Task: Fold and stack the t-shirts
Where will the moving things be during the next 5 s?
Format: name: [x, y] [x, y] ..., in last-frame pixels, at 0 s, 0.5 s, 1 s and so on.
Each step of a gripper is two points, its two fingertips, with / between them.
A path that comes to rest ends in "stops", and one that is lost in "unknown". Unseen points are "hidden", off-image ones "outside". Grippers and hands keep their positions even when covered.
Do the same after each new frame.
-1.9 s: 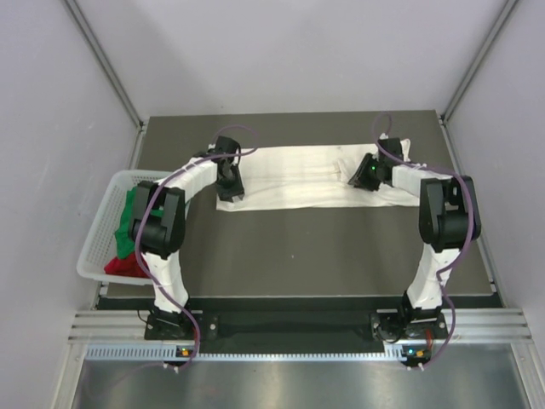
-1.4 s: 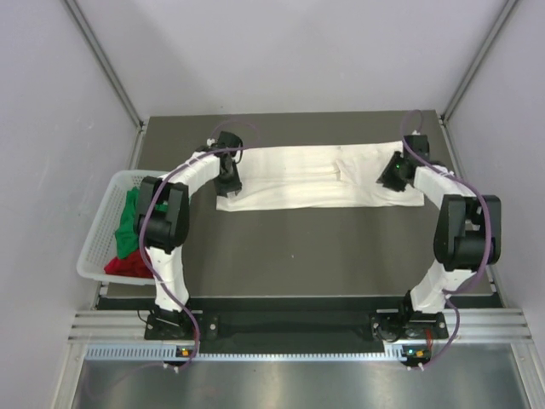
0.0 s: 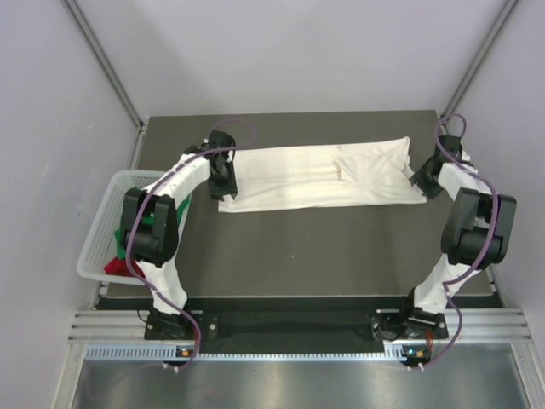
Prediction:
robot's left gripper: [224, 200]/[233, 198] [243, 198]/[255, 202] [238, 196]/[249, 202] [247, 201]/[256, 207] [242, 216]/[249, 222] [242, 218]/[248, 223] [246, 216]/[253, 221] [242, 214]/[248, 219] [239, 223]/[245, 228] [244, 228]/[244, 228] [268, 259]/[268, 259]
robot's right gripper: [415, 186]/[424, 194] [416, 198]/[423, 209] [418, 198]/[419, 199] [424, 175]/[424, 175] [422, 168]/[422, 168] [422, 167]/[422, 168] [422, 168]/[422, 168] [422, 169]/[423, 169] [422, 168]/[423, 168] [421, 163]/[421, 164] [416, 150]/[417, 151]

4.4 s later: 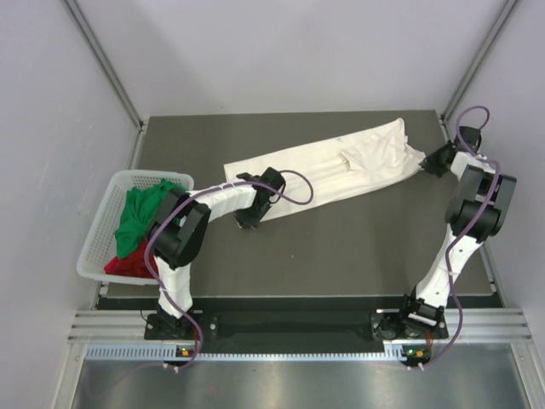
white t-shirt: [322, 172] [324, 181] [327, 186] [328, 187] [328, 187] [328, 187] [323, 191] [308, 202] [303, 204] [303, 204] [317, 196]
robot's left gripper: [243, 226]/[243, 226] [263, 255]/[263, 255] [297, 264]/[306, 268] [256, 203]/[267, 204] [238, 210]/[250, 211] [236, 215]/[244, 216] [237, 219]/[237, 219] [218, 244]/[218, 244] [203, 239]/[216, 239] [213, 222]/[227, 220] [230, 217]/[244, 215]
robot's right gripper: [421, 165]/[422, 166] [417, 152]/[417, 152] [412, 142]/[419, 151] [409, 138]/[423, 152] [378, 185]/[394, 196] [378, 180]/[394, 191] [381, 180]/[398, 190] [383, 171]/[398, 181] [384, 159]/[395, 170] [389, 154]/[393, 158] [392, 137]/[392, 138]

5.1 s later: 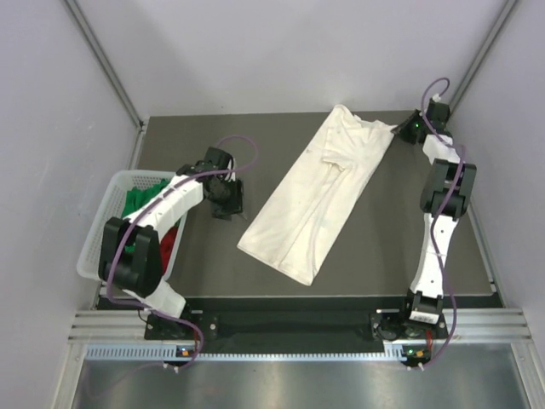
white t-shirt: [319, 194] [319, 194] [319, 194] [321, 200] [322, 206] [322, 211] stops
robot's left gripper: [231, 219]/[245, 217] [238, 235]/[251, 233] [242, 237]/[247, 236] [246, 240]/[246, 240] [256, 258]/[256, 258] [261, 275]/[268, 274] [298, 265]/[304, 265] [318, 288]/[324, 289] [320, 289]/[326, 290] [315, 288]/[322, 289] [318, 291]/[318, 291]
robot's right gripper: [392, 132]/[393, 132] [392, 148]/[401, 159] [344, 237]/[356, 246] [311, 263]/[322, 268] [335, 271]/[336, 271] [354, 278]/[364, 281] [355, 176]/[363, 176] [368, 188]/[374, 189] [368, 185]/[374, 186] stops

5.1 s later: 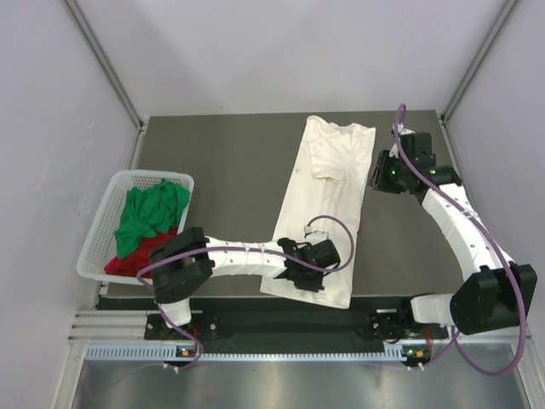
robot's right gripper: [370, 184]/[377, 185] [371, 187]/[378, 188] [373, 181]/[382, 185] [350, 158]/[358, 160] [322, 159]/[330, 157] [310, 166]/[317, 162] [311, 177]/[318, 171] [316, 174]/[318, 172] [312, 165]/[312, 165] [310, 161]/[310, 161] [316, 150]/[330, 146]

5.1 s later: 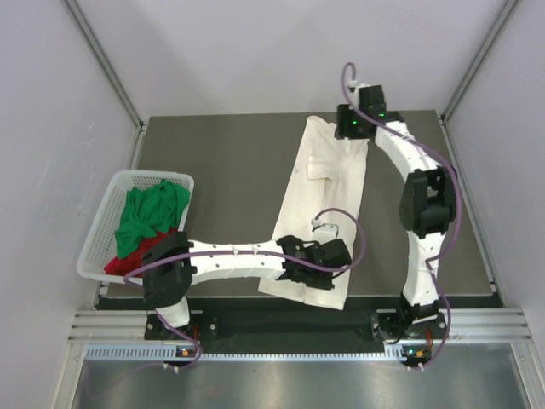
robot's left gripper: [324, 284]/[329, 285] [337, 293]/[341, 294] [342, 291]/[346, 293] [340, 293]/[344, 294] [339, 294]/[342, 295] [339, 294]/[342, 296] [350, 274]/[354, 275] [271, 224]/[278, 223] [264, 258]/[273, 257] [264, 271]/[273, 270] [269, 275]/[272, 275]
robot's right gripper: [334, 137]/[348, 136] [352, 140]/[362, 146] [360, 136]/[370, 143] [365, 132]/[372, 137] [369, 134]/[370, 135] [368, 129]/[368, 129] [369, 121]/[372, 123] [370, 129]/[385, 140] [363, 219]/[377, 227] [343, 264]/[356, 269] [348, 280]/[356, 283]

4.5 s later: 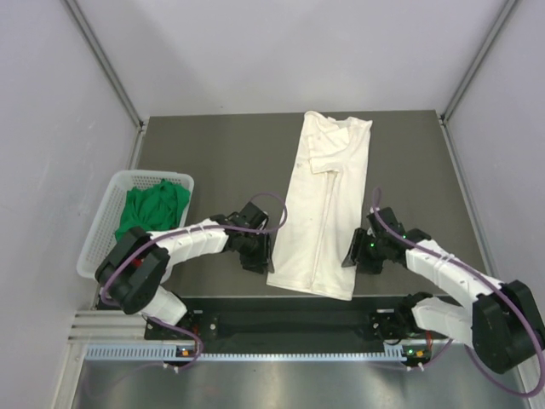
white t-shirt: [324, 206] [324, 206] [325, 207] [326, 210] [326, 211] [326, 211] [326, 211] [326, 211] [326, 211] [327, 205] [328, 187]
robot's left gripper: [264, 272]/[273, 271] [270, 276]/[272, 275] [275, 280]/[275, 280] [277, 286]/[277, 286] [266, 285]/[274, 285] [266, 293]/[276, 293] [269, 293]/[278, 293] [274, 293]/[275, 293] [277, 292]/[277, 292] [285, 270]/[285, 270] [297, 208]/[297, 208]
robot's right gripper: [344, 265]/[356, 269] [349, 281]/[356, 283] [354, 289]/[355, 289] [355, 291]/[357, 292] [353, 293]/[362, 296] [353, 295]/[363, 299] [353, 297]/[361, 301] [355, 298]/[355, 298] [353, 292]/[354, 292] [352, 276]/[352, 276] [358, 226]/[359, 226]

